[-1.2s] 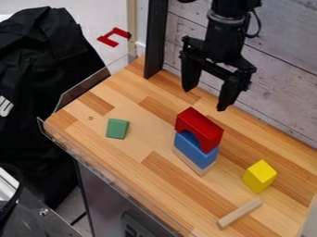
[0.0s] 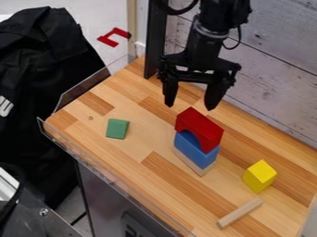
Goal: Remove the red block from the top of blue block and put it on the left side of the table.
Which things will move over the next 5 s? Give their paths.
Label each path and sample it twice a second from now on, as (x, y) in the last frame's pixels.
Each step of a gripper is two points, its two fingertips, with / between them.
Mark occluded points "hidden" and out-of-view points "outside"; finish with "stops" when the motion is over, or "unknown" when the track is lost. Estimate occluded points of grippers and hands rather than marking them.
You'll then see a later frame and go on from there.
red arch block: (199, 129) (199, 129) (199, 129) (199, 129) (200, 129) (200, 129) (201, 127) (182, 92) (163, 77) (152, 92) (156, 103)
black robot gripper: (169, 106)/(210, 109) (175, 110)/(213, 111) (181, 114)/(217, 113) (187, 118)/(220, 116) (188, 124)/(217, 119) (189, 129)/(214, 123) (192, 131)/(213, 124) (172, 97)/(192, 89) (154, 82)/(172, 74) (143, 96)/(159, 89) (147, 101)/(165, 93)

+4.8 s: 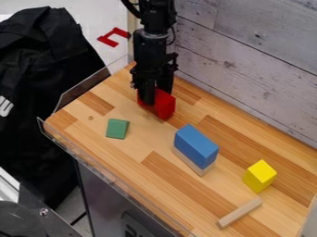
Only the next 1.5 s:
black robot gripper: (147, 104)/(164, 96) (146, 97)/(166, 88) (145, 90)/(169, 79) (144, 84)/(170, 72)

